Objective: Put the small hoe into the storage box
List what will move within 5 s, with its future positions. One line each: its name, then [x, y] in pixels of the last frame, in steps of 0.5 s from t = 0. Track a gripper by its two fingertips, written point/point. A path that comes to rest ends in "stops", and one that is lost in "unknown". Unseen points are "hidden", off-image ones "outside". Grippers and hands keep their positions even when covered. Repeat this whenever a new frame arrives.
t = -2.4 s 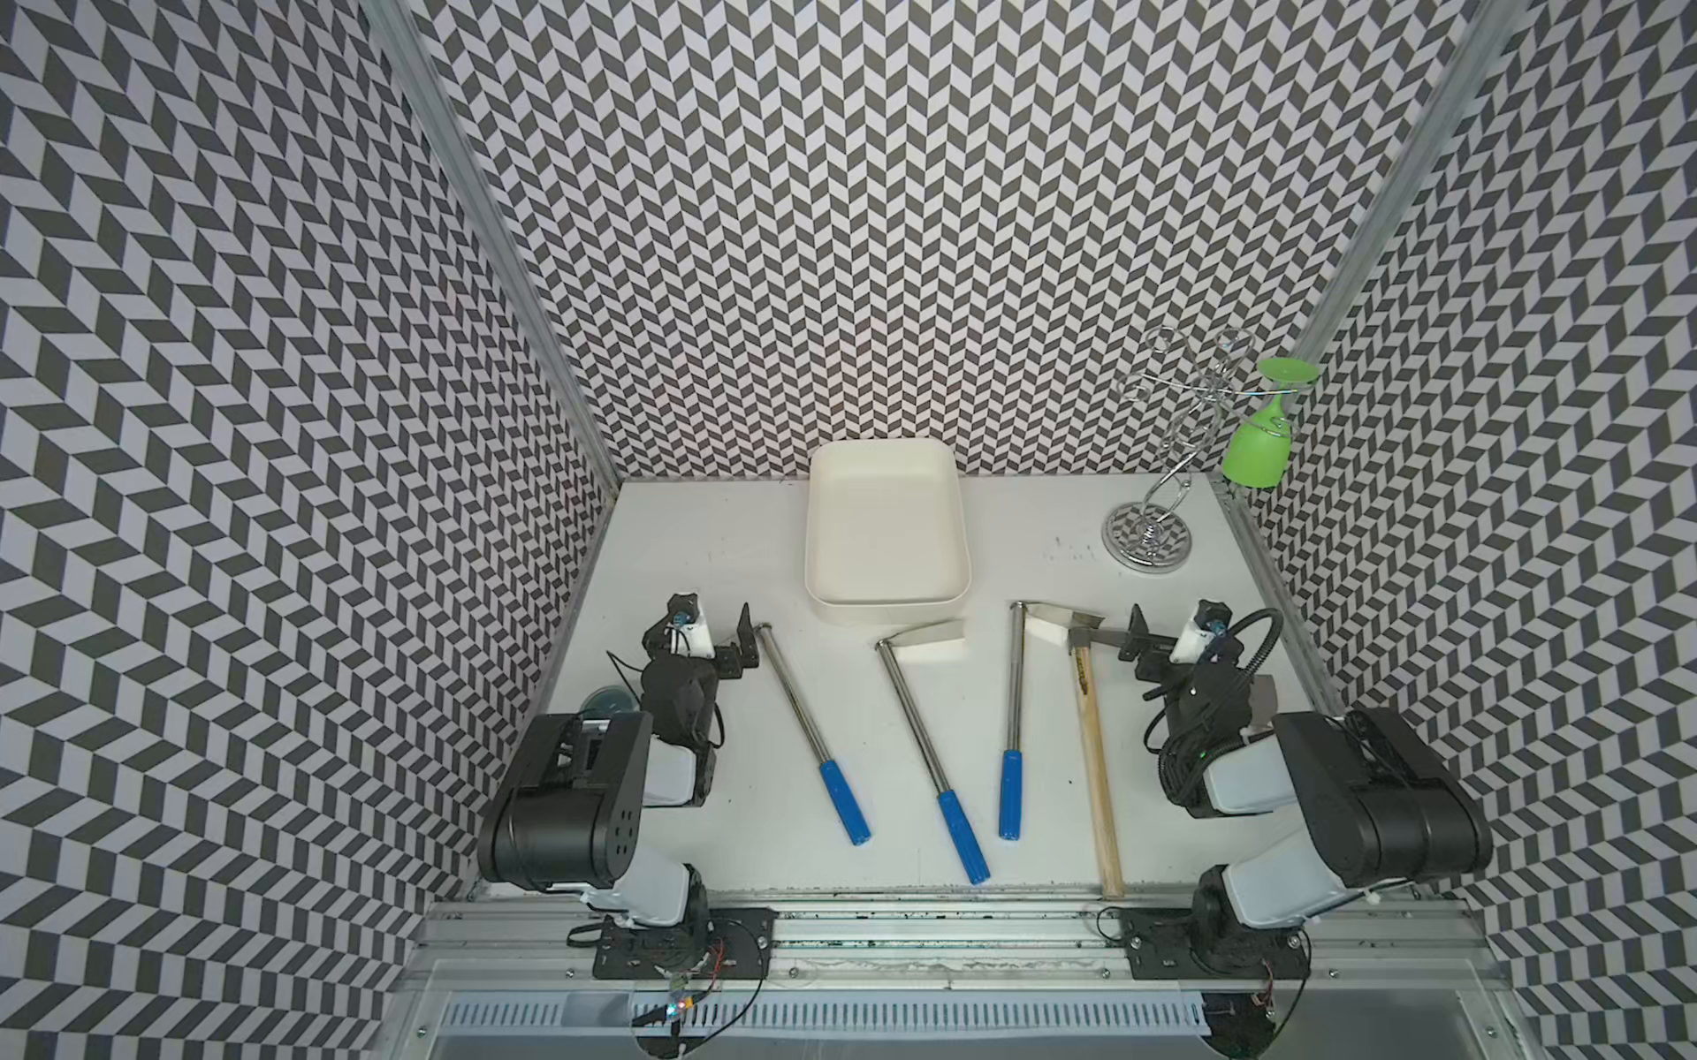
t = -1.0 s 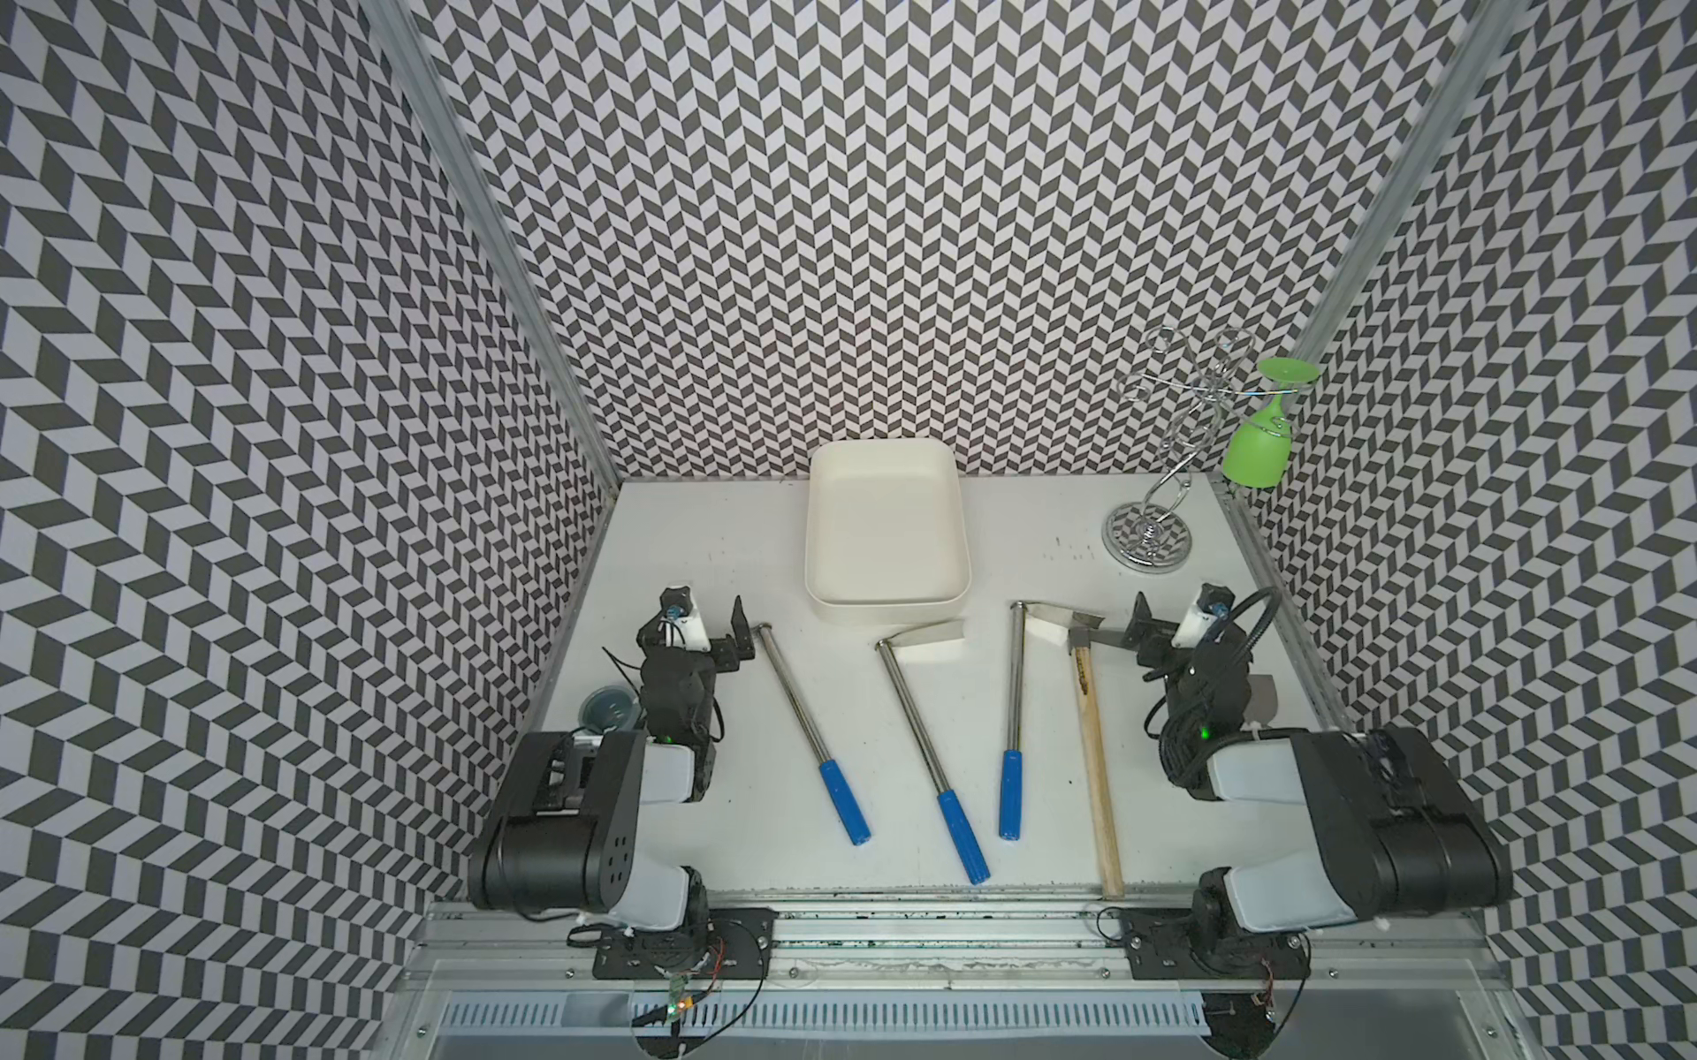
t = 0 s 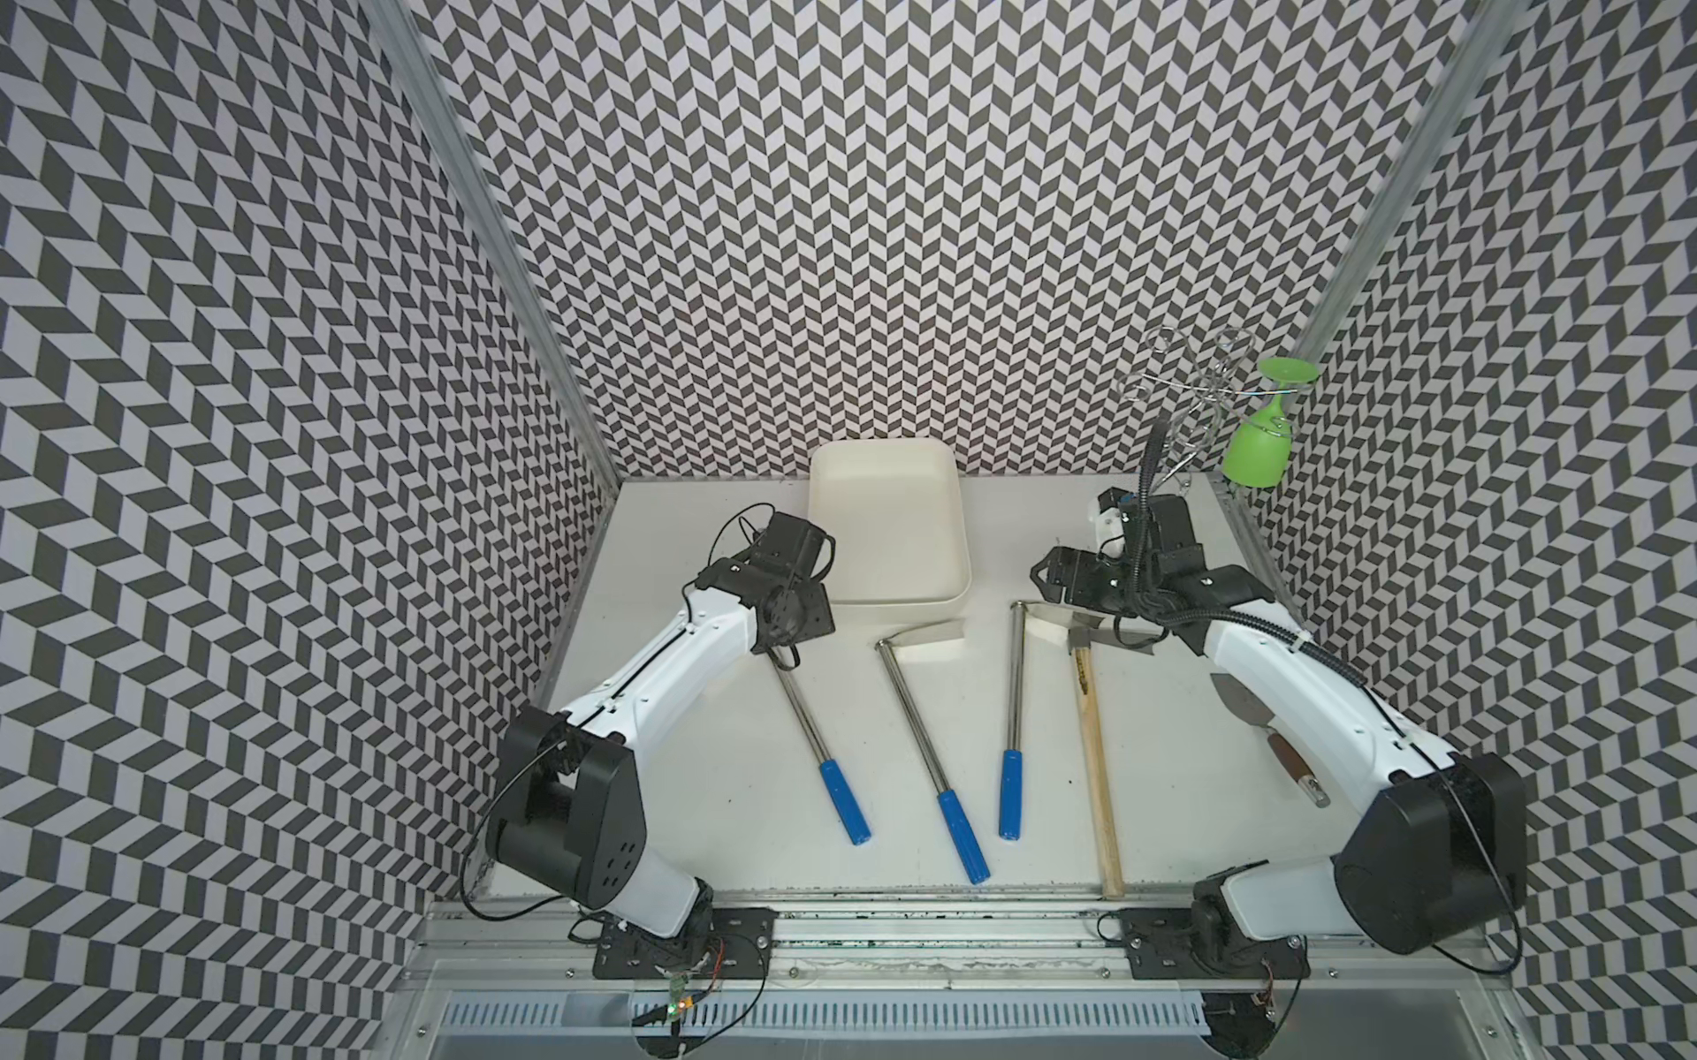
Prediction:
small metal hoe with blue handle: [806, 731] [806, 731] [806, 734] [798, 739] [836, 638] [873, 537] [895, 514] [914, 511] [947, 490] [933, 501] [920, 506]
robot's left gripper: [774, 630]/[818, 618] [776, 707]/[813, 697] [782, 702]/[801, 695] [785, 695]/[800, 690] [775, 653]/[791, 649] [839, 469]/[854, 464] [881, 481]/[893, 474] [891, 475]/[901, 467] [928, 441]/[939, 433] [916, 457]/[927, 449] [901, 468]/[910, 458]
robot's right gripper: [1032, 574]/[1080, 584] [1026, 605]/[1072, 613] [1025, 609]/[1071, 616] [1024, 610]/[1070, 617] [1023, 613]/[1069, 620] [1018, 614]/[1063, 622] [1007, 620]/[1051, 630] stops

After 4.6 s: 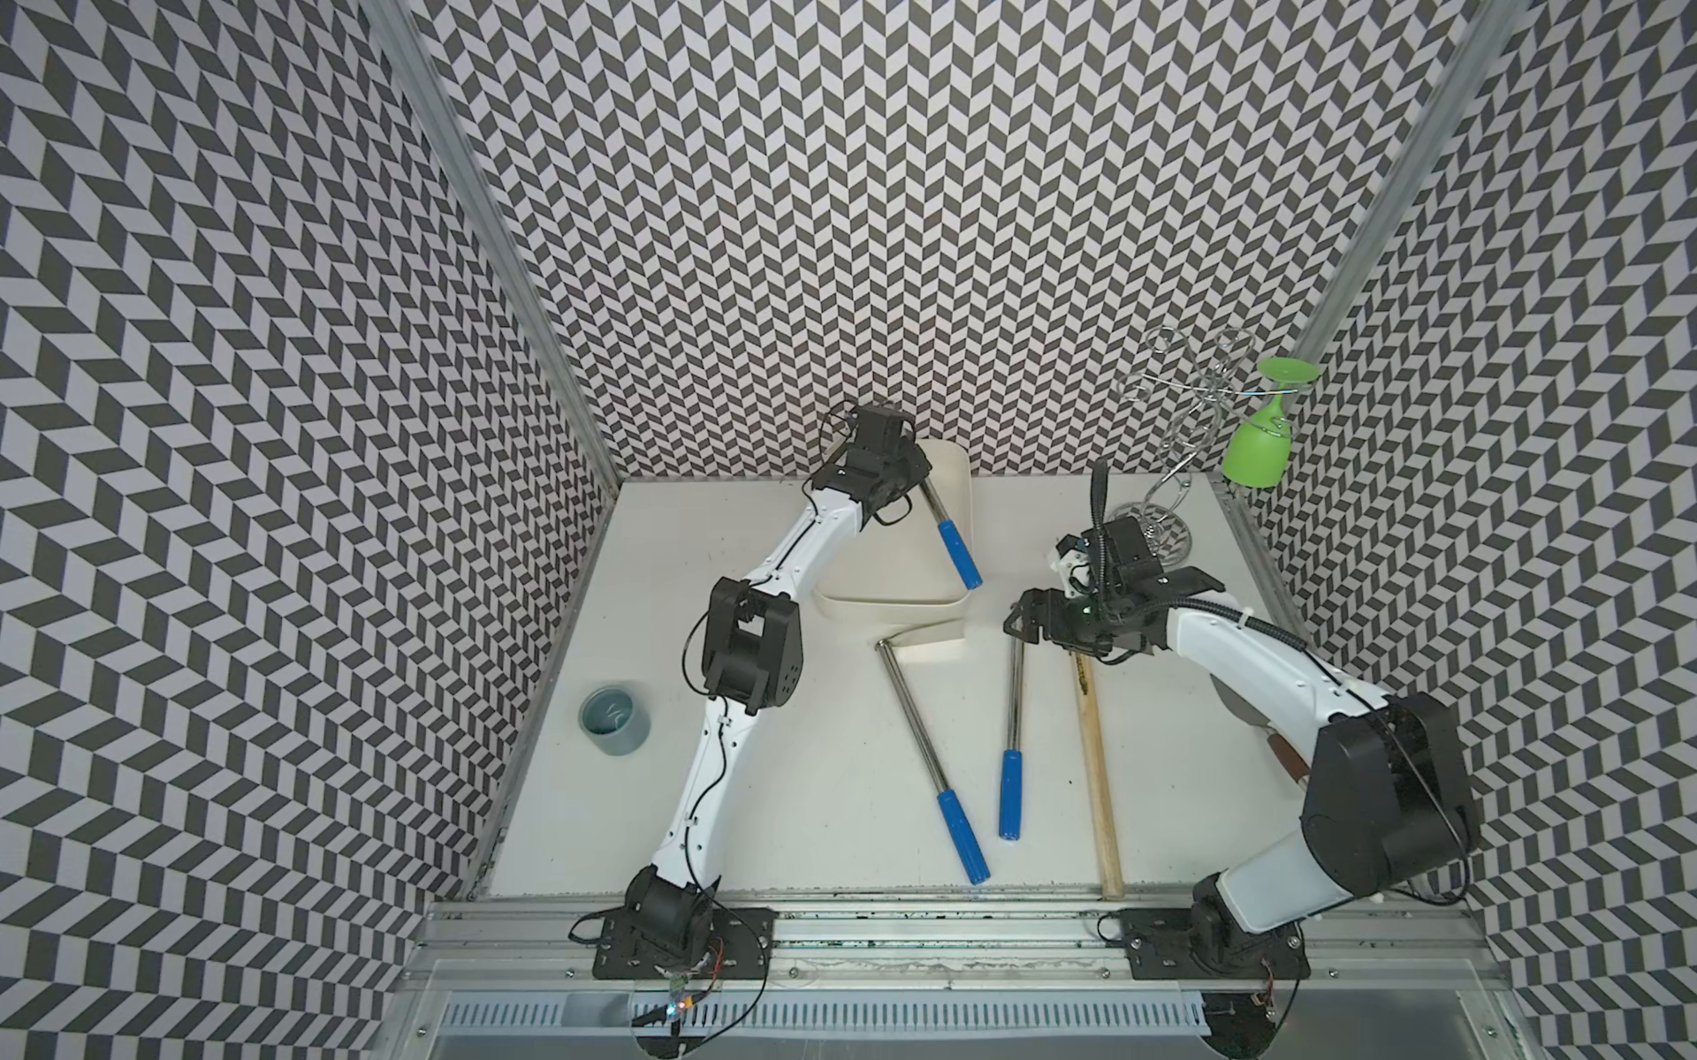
small metal hoe with blue handle: [933, 753] [933, 753] [933, 753] [933, 753] [933, 753] [933, 753] [933, 753] [933, 753] [933, 753] [936, 731] [939, 705]
robot's left gripper: [913, 463]/[923, 455] [901, 469]/[909, 460] [903, 475]/[911, 465] [906, 491]/[914, 482] [902, 496]/[919, 477] [902, 422]/[924, 399] [798, 477]/[823, 456] [740, 530]/[764, 507] [737, 545]/[761, 523] [739, 554]/[763, 532] [747, 560]/[771, 538]
robot's right gripper: [1005, 629]/[1050, 639] [1005, 629]/[1050, 639] [1005, 629]/[1050, 639] [1004, 629]/[1050, 639] [1004, 626]/[1050, 637] [1003, 621]/[1050, 630] [935, 672]/[975, 658] [917, 724]/[951, 704] [895, 720]/[925, 700] [905, 716]/[920, 706] [902, 699]/[912, 693]

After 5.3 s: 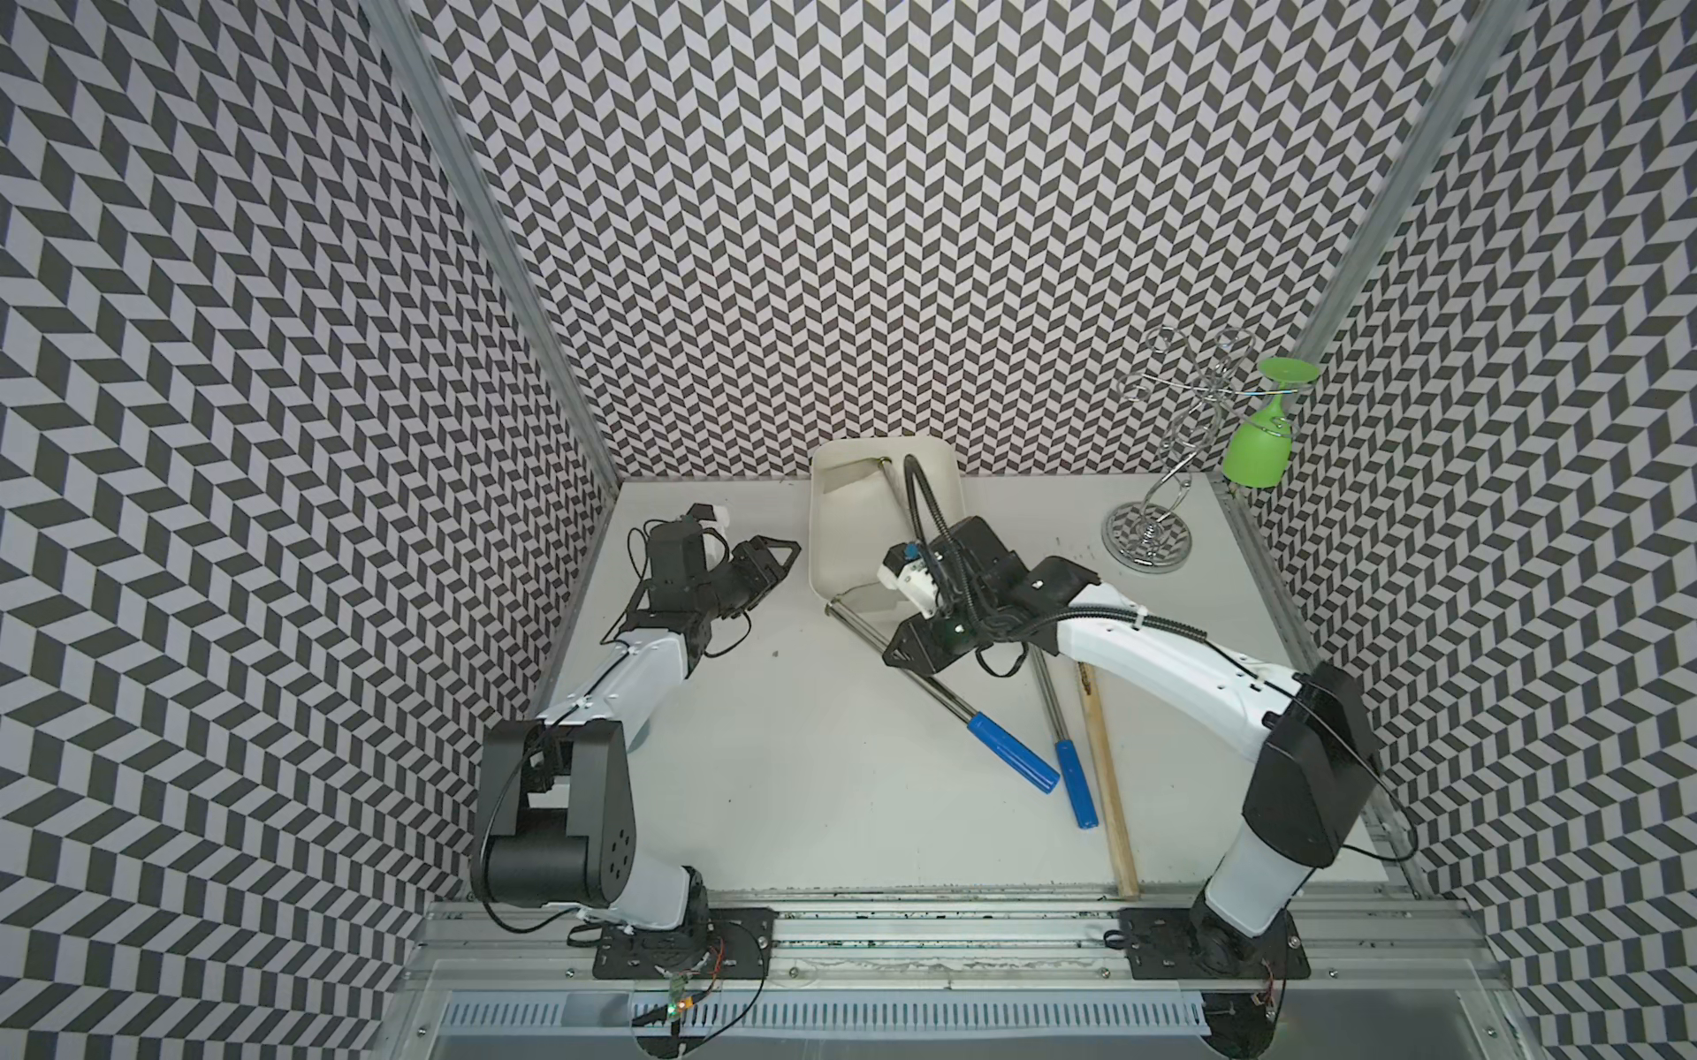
small metal hoe with blue handle: [941, 689] [949, 668] [941, 660] [938, 670] [937, 670] [932, 673] [928, 663] [927, 651] stops
robot's left gripper: [780, 566]/[799, 547] [821, 561]/[830, 542] [865, 574]/[870, 553] [868, 568]/[864, 553] [868, 554]/[864, 543] [877, 542]/[873, 532] [880, 549]/[880, 542] [866, 522]/[873, 515] [863, 541]/[871, 532] stops
robot's right gripper: [889, 657]/[898, 652] [902, 626]/[909, 625] [888, 604]/[894, 604] [891, 612]/[895, 615] [895, 604]/[896, 608] [891, 607]/[892, 612] [890, 611]/[891, 617] [867, 578]/[901, 572] [882, 606]/[929, 583] [883, 624]/[924, 598] [894, 630]/[922, 610]

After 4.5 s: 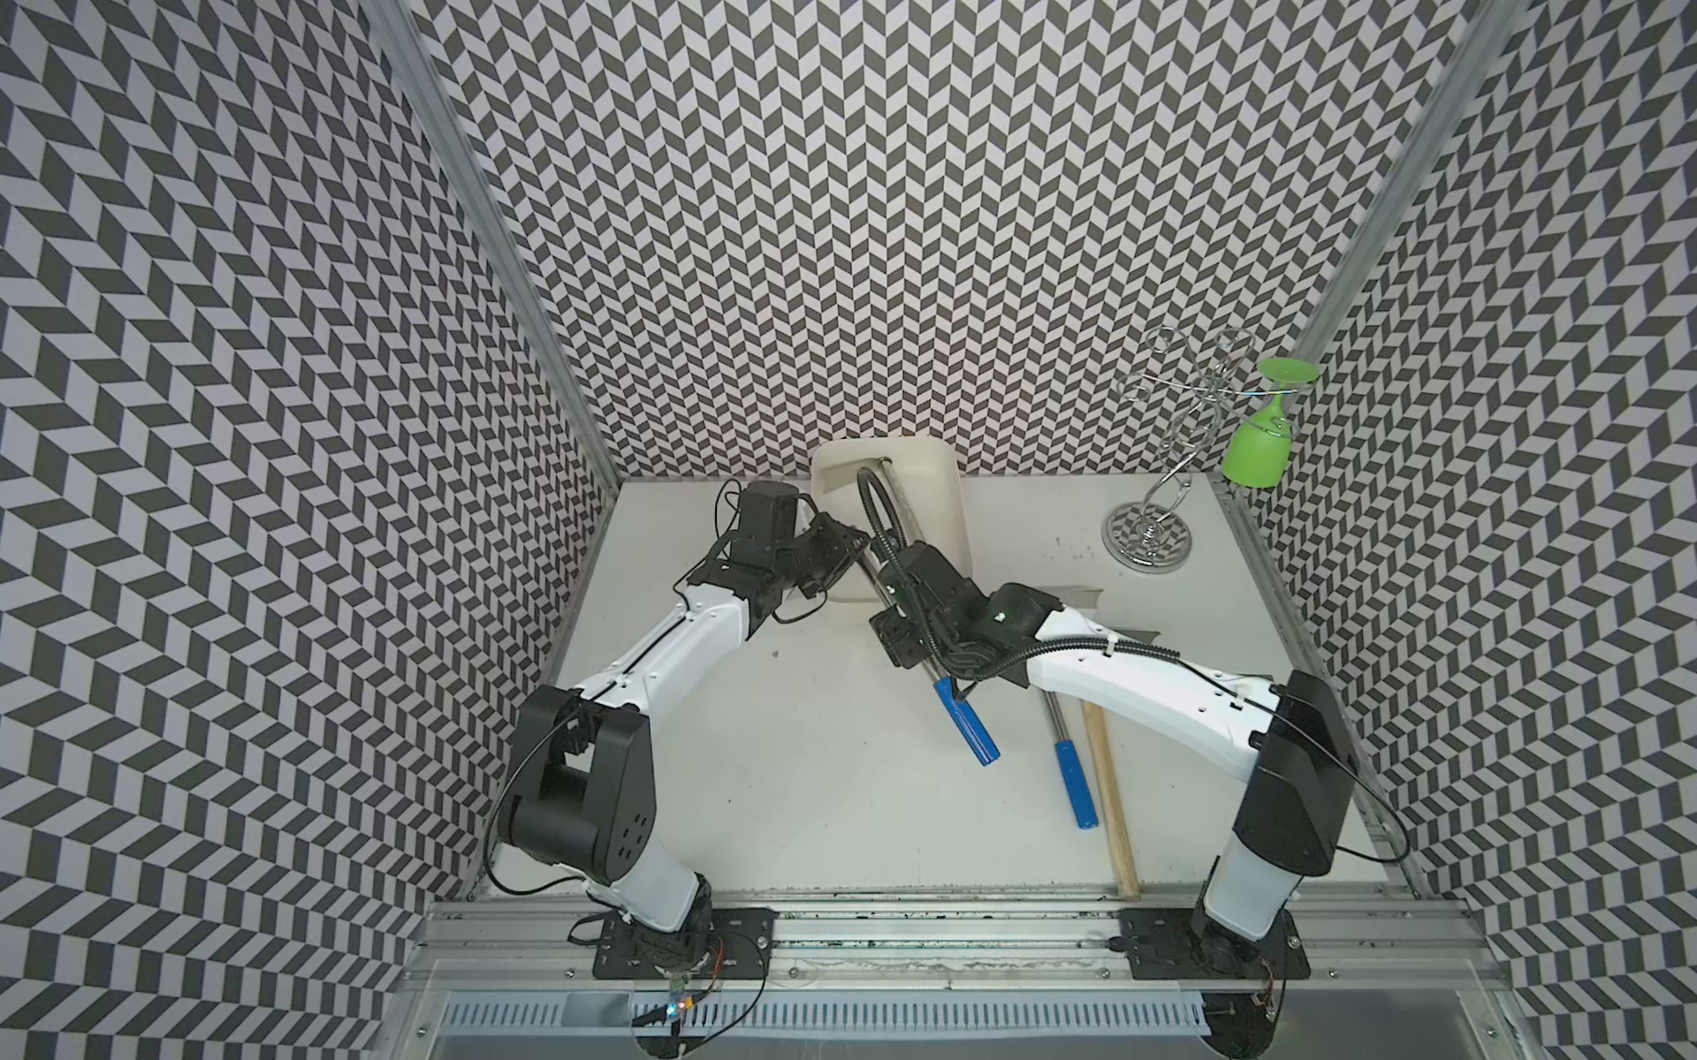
small metal hoe with blue handle: [907, 522] [907, 522] [907, 522] [907, 522] [907, 522] [907, 525] [907, 532] [897, 539] [883, 564] [902, 621] [935, 647]
small metal hoe with blue handle: [925, 652] [931, 644] [933, 641] [966, 600] [996, 558] [1017, 534] [1026, 530] [1030, 532] [1031, 539] [1030, 551] [1028, 564]
white storage box: [888, 525] [888, 525] [888, 525] [888, 525] [888, 525] [890, 526] [892, 532] [884, 537] [871, 558] [886, 614] [919, 645]
robot's left gripper: [861, 548]/[870, 538] [865, 540]/[873, 530] [862, 542]/[881, 520] [829, 485]/[855, 464] [845, 530]/[881, 523] [883, 554]/[916, 577] [888, 575]/[914, 609] [900, 604]/[919, 631] [915, 652]/[916, 654] [954, 725]/[955, 728] [961, 774]/[964, 795]
robot's right gripper: [883, 624]/[924, 598] [894, 630]/[922, 610] [907, 624]/[919, 616] [933, 586]/[947, 582] [982, 546]/[995, 546] [1011, 521]/[1025, 523] [1009, 522]/[1023, 524] [1016, 522]/[1030, 524] [1016, 534]/[1029, 536] [1015, 543]/[1028, 545] [1013, 554]/[1026, 556]

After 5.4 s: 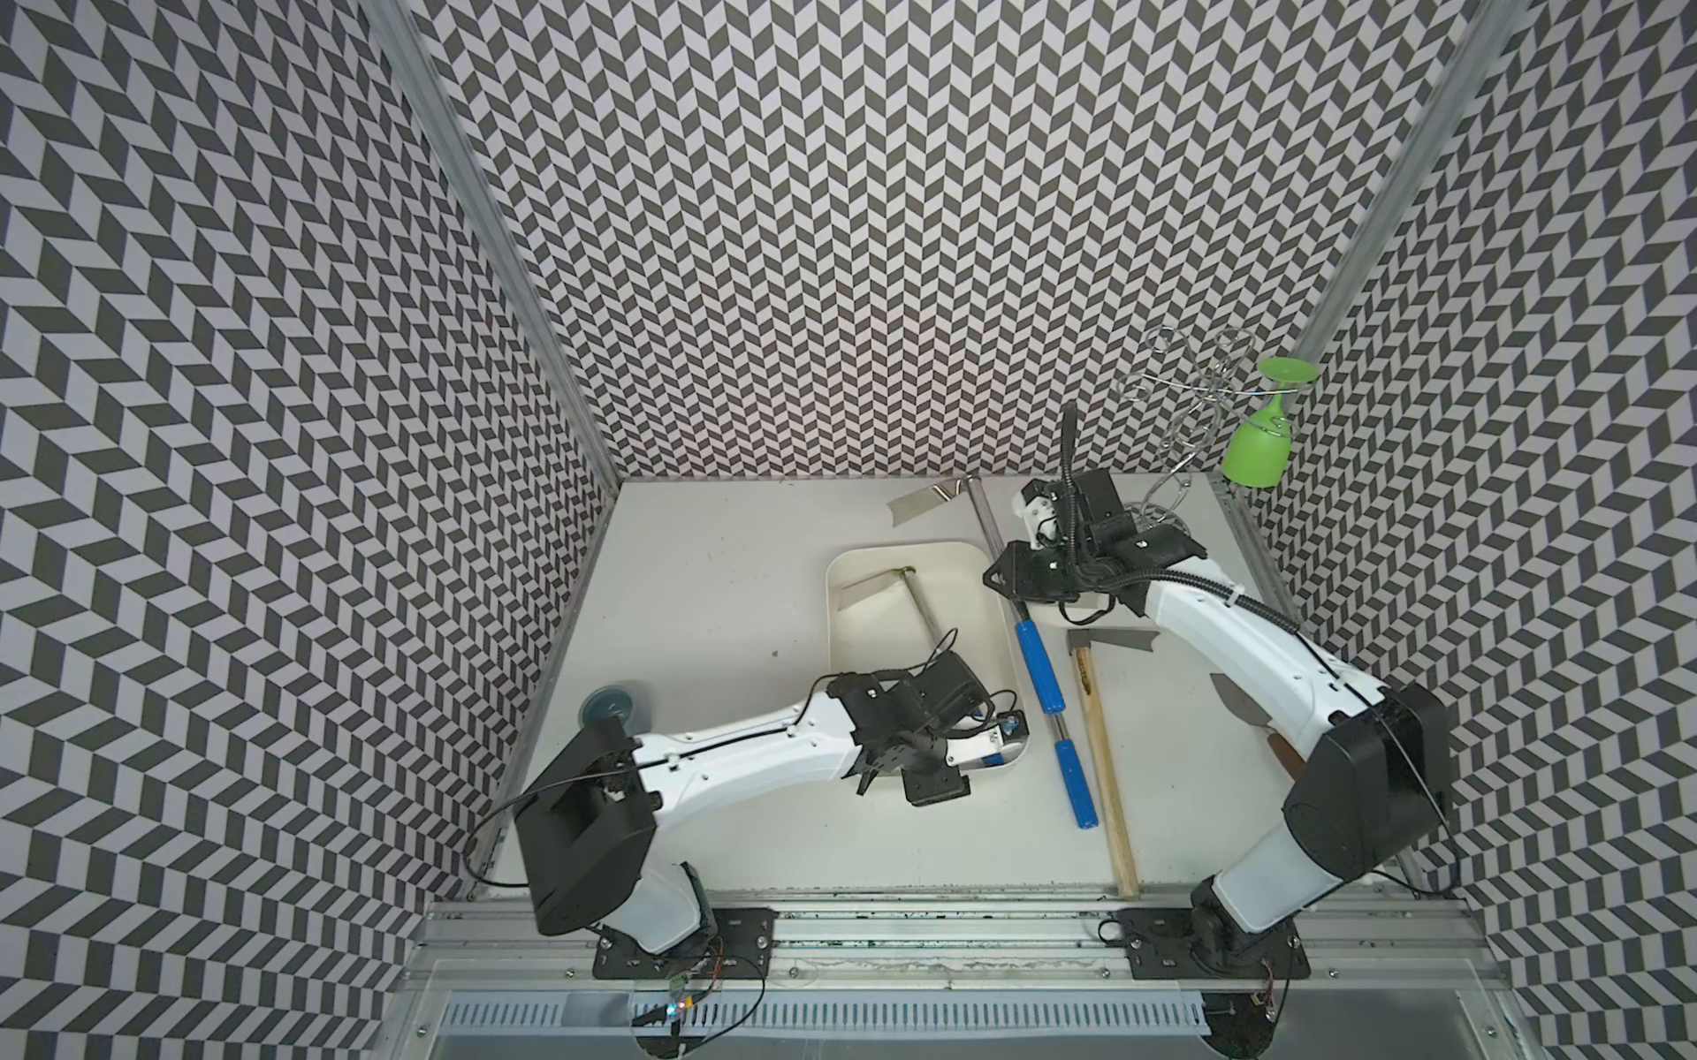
small metal hoe with blue handle: [1008, 588] [979, 613] [959, 632] [951, 637] [948, 631] [947, 625] [950, 631] [951, 646] stops
robot's left gripper: [950, 742]/[960, 791] [844, 580]/[887, 611] [790, 554]/[835, 564] [790, 562]/[834, 571] [791, 561]/[835, 571] [792, 561]/[836, 571] [793, 564]/[837, 574] [793, 565]/[837, 575] [793, 565]/[837, 575] [794, 563]/[840, 573] [818, 577]/[858, 579]
robot's right gripper: [987, 579]/[998, 580] [950, 610]/[961, 609] [935, 628]/[945, 627] [929, 634]/[940, 633] [926, 628]/[936, 627] [922, 618]/[932, 617] [928, 625]/[938, 624] [932, 635]/[942, 634] [928, 634]/[950, 632] [928, 586]/[961, 583] [1009, 585]/[1043, 585]

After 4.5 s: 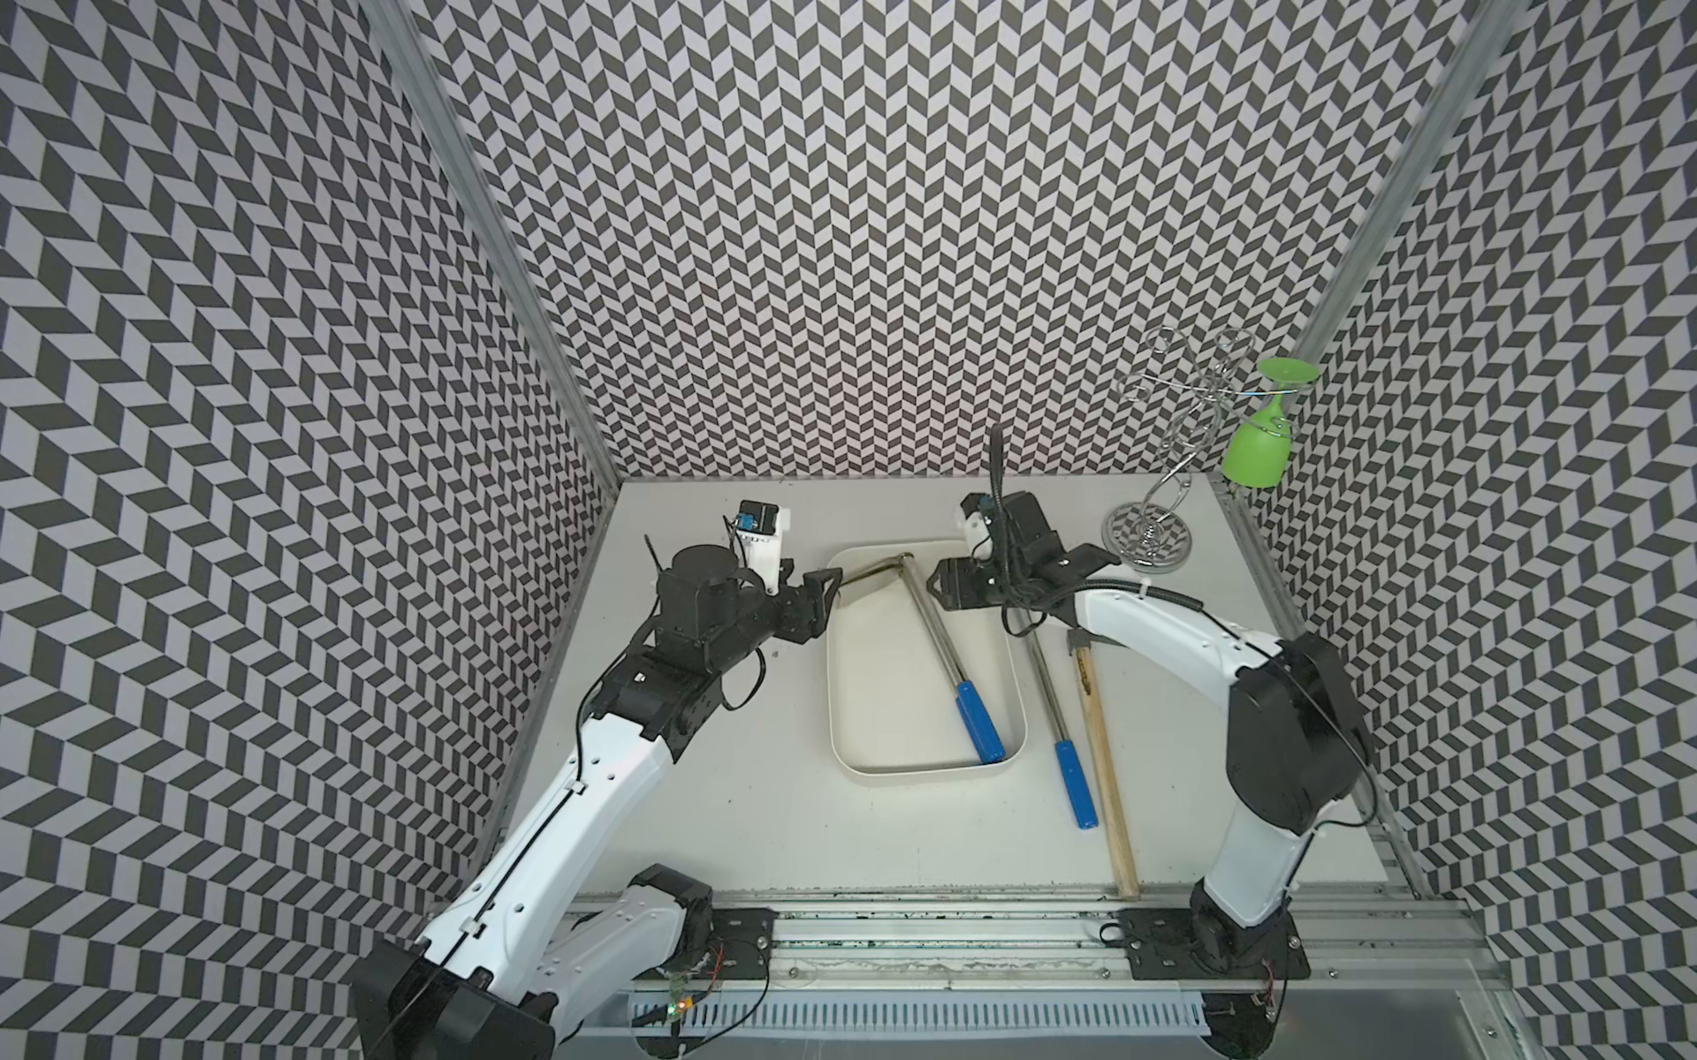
small metal hoe with blue handle: [1055, 705] [1055, 705] [1055, 705] [1055, 705] [1054, 705] [1049, 679] [1017, 647] [981, 643] [955, 649] [932, 640] [903, 645]
robot's left gripper: [794, 563]/[840, 573] [818, 577]/[858, 579] [821, 573]/[860, 574] [819, 575]/[857, 575] [819, 576]/[857, 576] [819, 576]/[857, 576] [831, 570]/[869, 571] [892, 558]/[922, 557] [902, 560]/[930, 558] [850, 553]/[883, 550] [838, 571]/[872, 567]
robot's right gripper: [928, 586]/[961, 583] [1009, 585]/[1043, 585] [1017, 652]/[1052, 650] [1018, 670]/[1052, 666] [1028, 664]/[1041, 663] [1033, 641]/[1046, 639] [990, 592]/[1003, 590] [932, 599]/[940, 597] [921, 598]/[930, 599] [907, 591]/[917, 594] [887, 595]/[898, 600]

